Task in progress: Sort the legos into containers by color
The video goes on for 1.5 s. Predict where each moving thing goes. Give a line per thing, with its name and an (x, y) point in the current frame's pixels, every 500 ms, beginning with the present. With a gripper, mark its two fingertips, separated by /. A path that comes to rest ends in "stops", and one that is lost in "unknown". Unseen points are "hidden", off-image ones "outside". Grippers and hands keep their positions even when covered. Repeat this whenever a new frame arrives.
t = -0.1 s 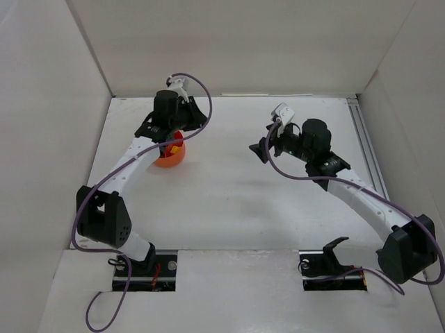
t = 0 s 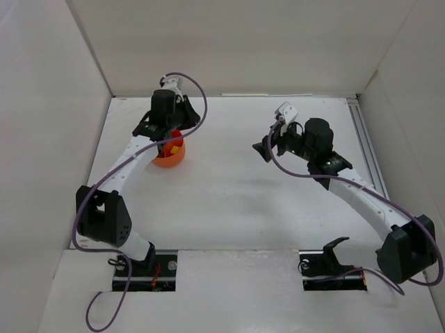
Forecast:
robot's left gripper: (195, 117)/(198, 117) (172, 125)/(175, 124) (171, 129)/(174, 128) (169, 129)/(177, 126)
robot's right gripper: (253, 144)/(270, 127) (266, 147)/(283, 135) stops

